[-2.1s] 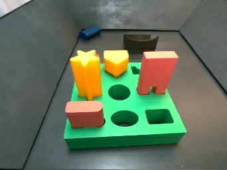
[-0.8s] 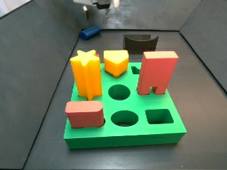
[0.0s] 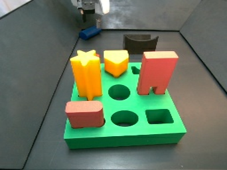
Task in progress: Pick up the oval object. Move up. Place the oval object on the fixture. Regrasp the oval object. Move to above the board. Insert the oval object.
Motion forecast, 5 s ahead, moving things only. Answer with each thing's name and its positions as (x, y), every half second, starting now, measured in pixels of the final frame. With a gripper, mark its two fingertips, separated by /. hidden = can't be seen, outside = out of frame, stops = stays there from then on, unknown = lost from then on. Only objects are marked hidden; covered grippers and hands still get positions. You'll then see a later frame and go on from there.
blue oval peg: (90, 32) (90, 32) (90, 32) (91, 33) (92, 34) (93, 34) (93, 28) (93, 22) (93, 16) (91, 7) (91, 0)
gripper: (98, 27)/(86, 23) (97, 29)/(86, 24) (98, 32)/(87, 27) (100, 38)/(89, 33) (98, 37)/(92, 34) (97, 37)/(92, 34) (97, 33)/(92, 30) (97, 25)/(92, 23) (97, 18)/(92, 16) (97, 9)/(91, 7) outside

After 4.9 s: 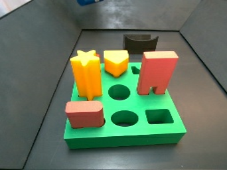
blue oval peg: (90, 0) (93, 0) (104, 0) (118, 0) (128, 1) (135, 2) (142, 2) (143, 18) (142, 33) (142, 36) (142, 36)
gripper: outside outside outside outside (133, 2)/(122, 3) (142, 4)/(131, 5) (150, 5)/(138, 6) (148, 22)/(137, 22) (146, 39)/(137, 38) (146, 40)/(137, 40) (154, 33)/(133, 32)

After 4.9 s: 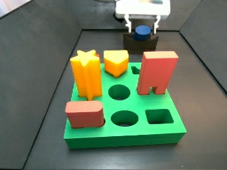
gripper: (154, 35)/(132, 35) (157, 20)/(134, 19) (162, 4)/(137, 2) (163, 2)/outside (162, 2)/outside (161, 1)/outside outside outside outside (152, 17)/(130, 16) (150, 31)/(129, 31)

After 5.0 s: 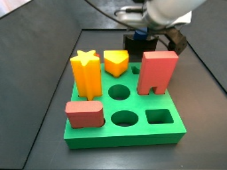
blue oval peg: (142, 36) (142, 36) (144, 23) (147, 10) (150, 0) hidden hidden hidden hidden hidden (98, 5)
gripper: (150, 31)/(129, 31) (144, 38)/(135, 38) (149, 24)/(139, 25) (155, 7)/(143, 8) outside outside outside outside outside outside outside

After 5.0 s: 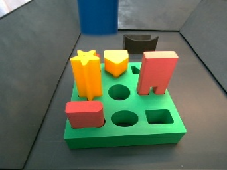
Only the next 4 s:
blue oval peg: (98, 5) (109, 31) (124, 61) (133, 82) (126, 96) (124, 105) (123, 111) (123, 114) (124, 115)
gripper: outside (123, 35)/(97, 37) (137, 66)/(113, 70) (146, 85)/(125, 90) (129, 96)/(110, 100) (134, 102)/(115, 106) (130, 103)/(111, 107) (133, 107)/(113, 110) (132, 105)/(112, 108)

